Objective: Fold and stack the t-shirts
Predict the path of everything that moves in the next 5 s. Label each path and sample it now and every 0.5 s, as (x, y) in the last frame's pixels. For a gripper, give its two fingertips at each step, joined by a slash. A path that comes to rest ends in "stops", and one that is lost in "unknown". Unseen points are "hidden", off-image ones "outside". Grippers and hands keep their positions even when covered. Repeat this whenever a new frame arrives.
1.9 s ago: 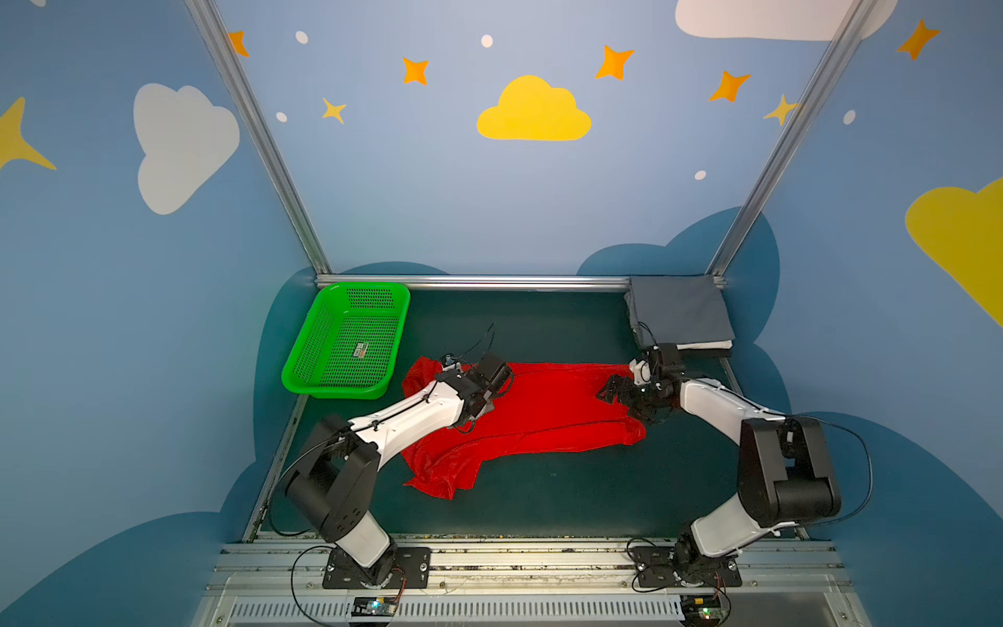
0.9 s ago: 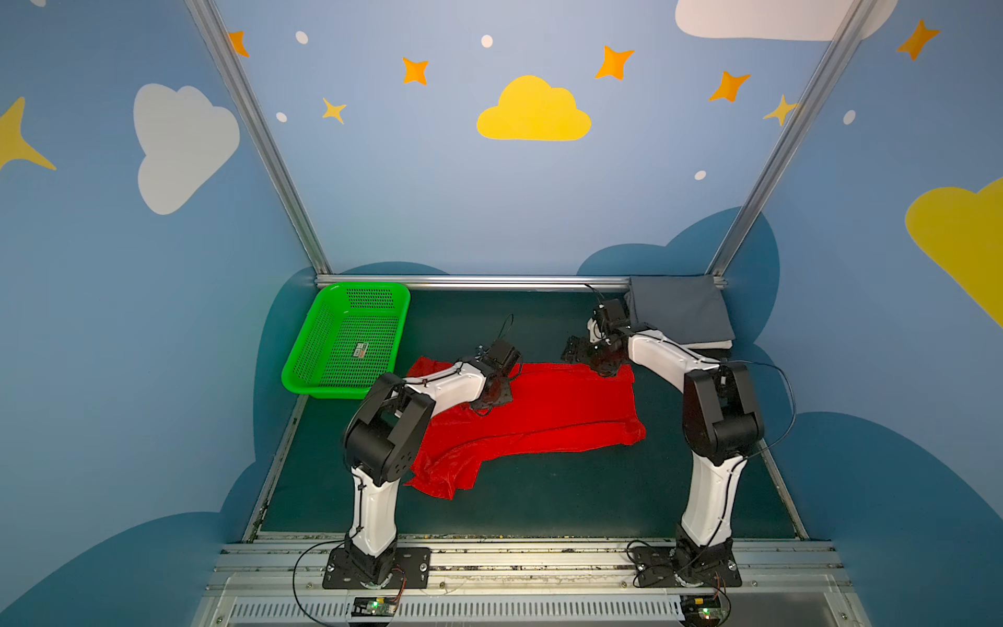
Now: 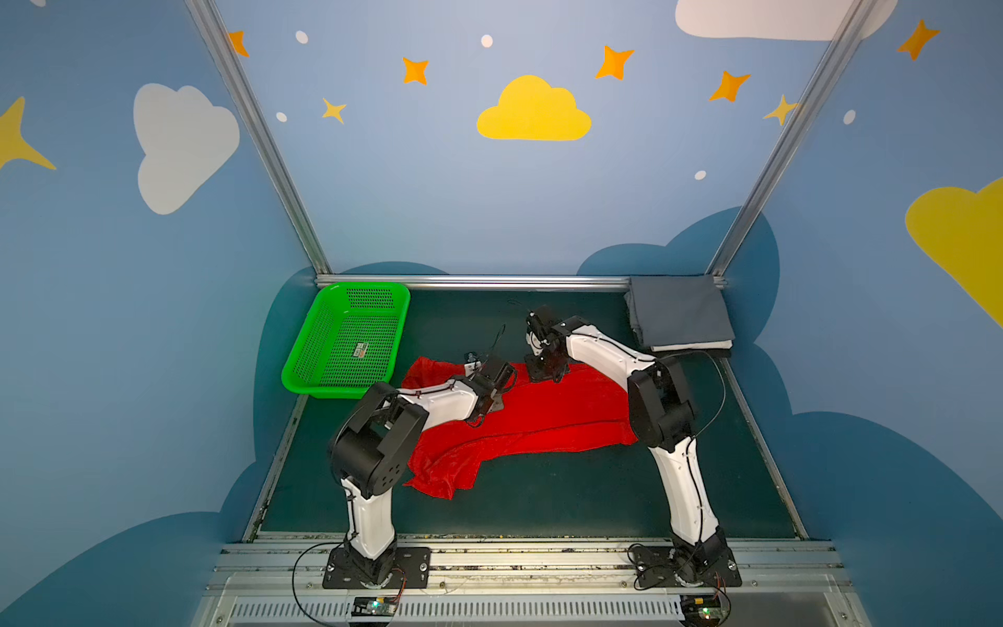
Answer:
left gripper: (484, 408)/(498, 411) (480, 403)/(494, 406) (478, 402)/(492, 405) (478, 401)/(492, 404) (475, 399)/(489, 402) stops
right gripper: (528, 375)/(544, 379) (542, 382)/(556, 386) (566, 386)/(580, 390) (593, 390)/(607, 393) (606, 380)/(619, 384) (608, 374)/(619, 378) (601, 372)/(611, 375) (601, 381)/(607, 382) (606, 395)/(611, 396) (609, 404)/(614, 406) (613, 411)/(618, 413)

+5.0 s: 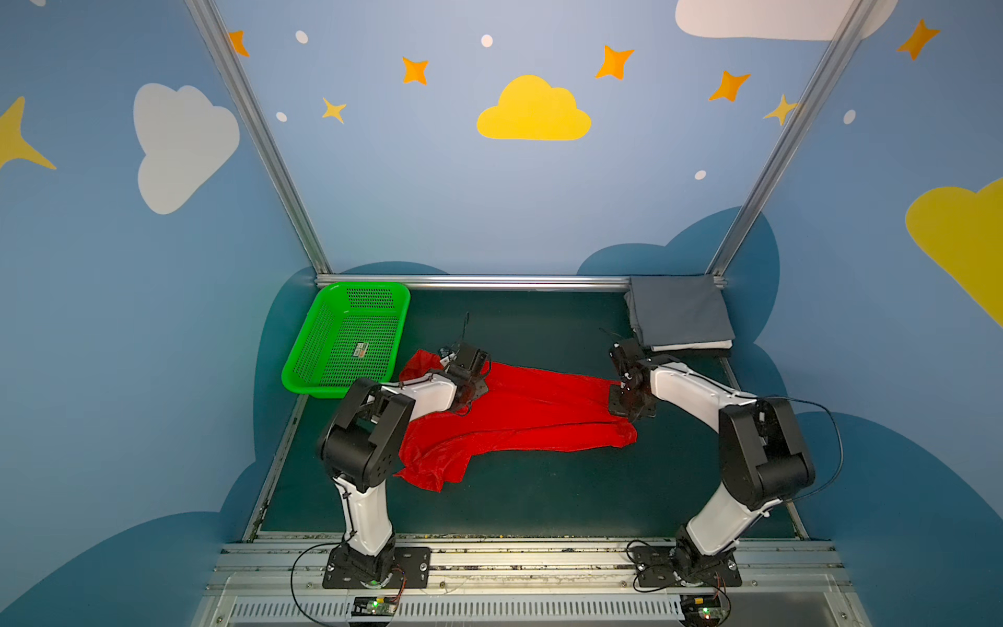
right gripper: (613, 411)/(617, 412) (617, 418)/(621, 420) (618, 415)/(623, 416) (615, 404)/(619, 406) (616, 395)/(621, 397) (613, 390)/(621, 393) (614, 364)/(626, 372) (613, 369)/(625, 377) (619, 377)/(630, 385) (620, 379)/(633, 388) (625, 401)/(637, 410)

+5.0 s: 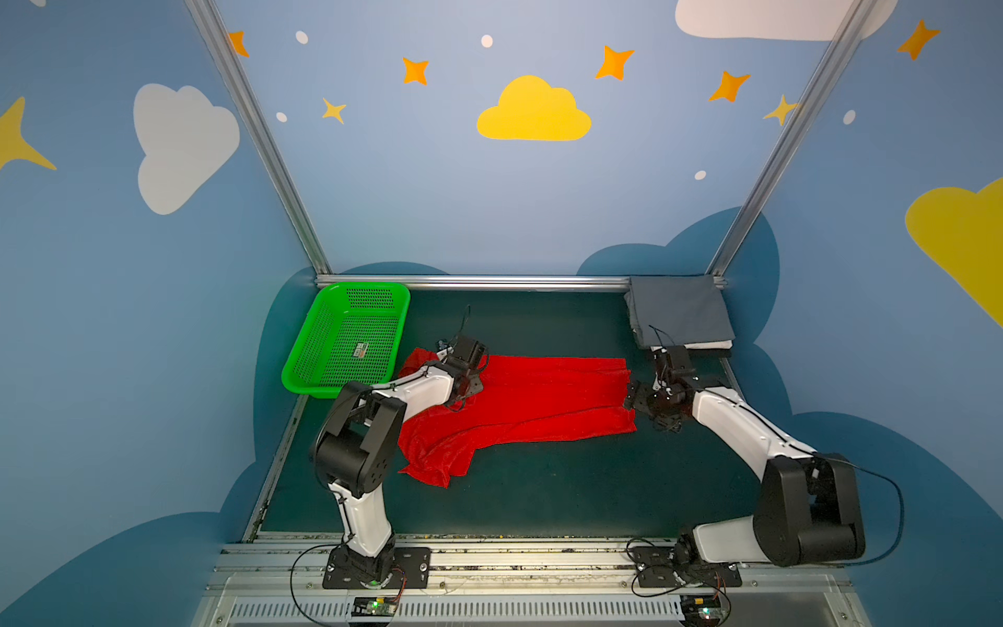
left gripper: (464, 392)/(478, 395) (474, 400)/(488, 403) (479, 408)/(493, 411) (485, 420)/(498, 423) (479, 424)/(491, 428) (454, 414)/(466, 419) (444, 406)/(458, 410) stops

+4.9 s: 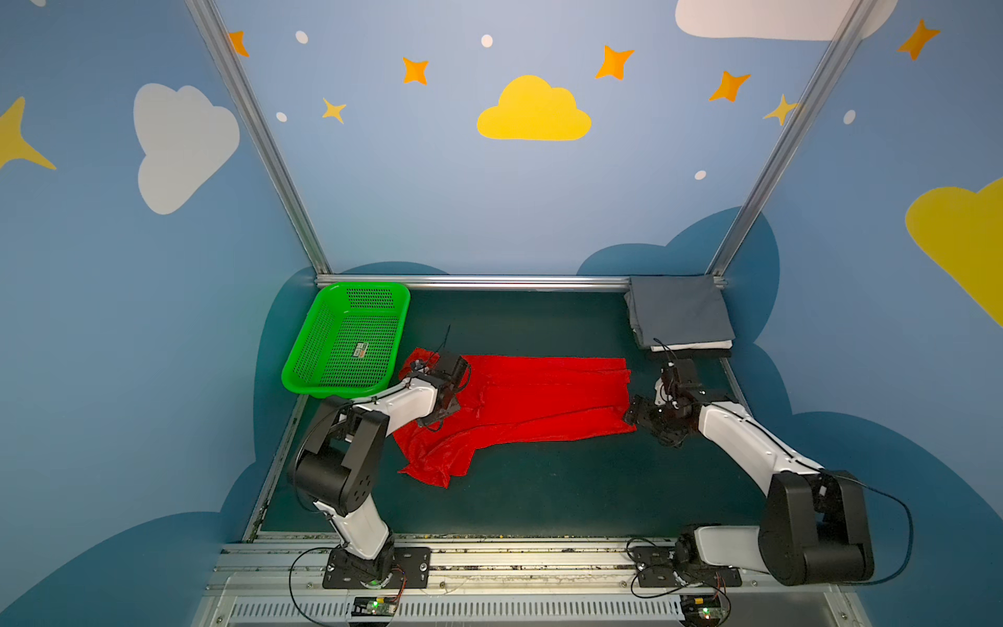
left gripper: (440, 411)/(454, 414) (440, 409)/(454, 412) (443, 423)/(457, 426) (448, 434)/(462, 437) (441, 468)/(455, 472) (437, 487)/(450, 491) (439, 486)/(450, 489) (440, 486)/(447, 489) (452, 491)/(458, 494) stops

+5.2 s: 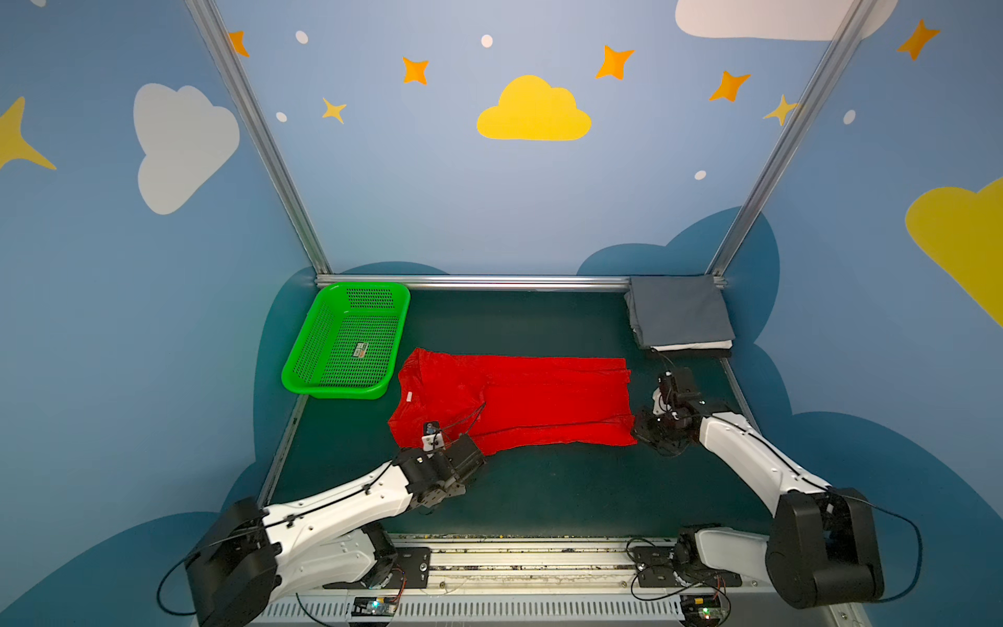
left gripper: (458, 491)/(462, 492) (441, 485)/(445, 487) (439, 477)/(444, 479) (442, 468)/(447, 469) (446, 450)/(451, 451) (453, 419)/(458, 420) (439, 410)/(449, 412) (433, 438)/(447, 441) (444, 471)/(458, 472) (455, 475)/(468, 476) (467, 473)/(474, 473)
right gripper: (633, 433)/(636, 437) (642, 447)/(645, 452) (640, 447)/(644, 451) (636, 443)/(639, 448) (631, 432)/(634, 437) (627, 412)/(630, 417) (625, 409)/(628, 414) stops

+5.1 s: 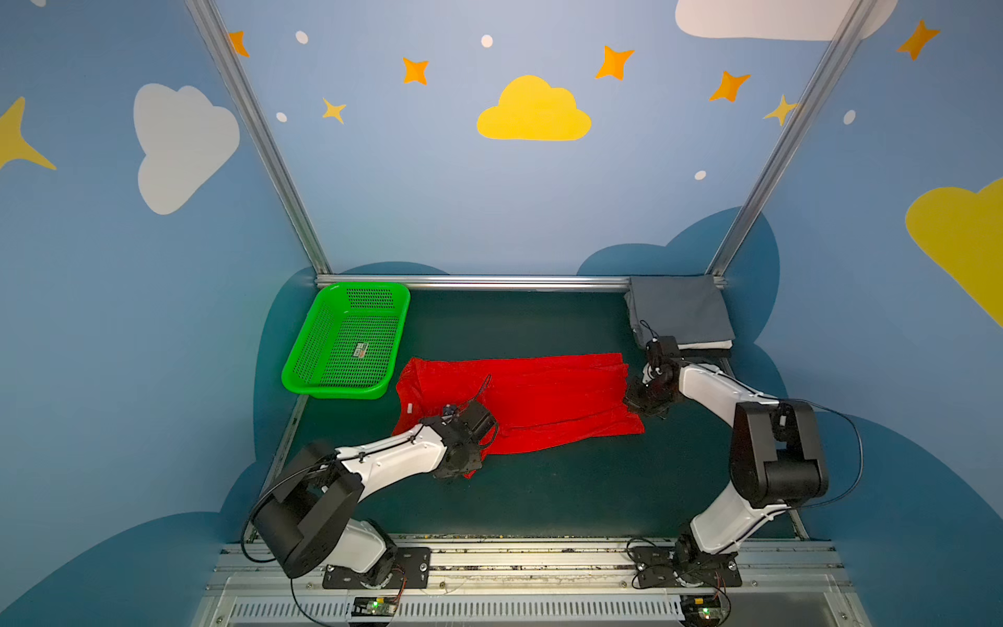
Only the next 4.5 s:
left gripper: (470, 472)/(475, 472) (459, 442)/(464, 442) (463, 413)/(468, 413) (468, 384)/(472, 384) (470, 369)/(483, 368) (486, 397)/(502, 395) (485, 404)/(501, 403) (480, 404)/(496, 402) stops
right gripper: (627, 403)/(630, 408) (627, 403)/(630, 408) (625, 397)/(629, 402) (623, 391)/(627, 396) (622, 390)/(632, 400) (602, 402)/(616, 409) (586, 414)/(600, 421) (578, 418)/(592, 424) (575, 407)/(589, 414) (572, 395)/(586, 402)

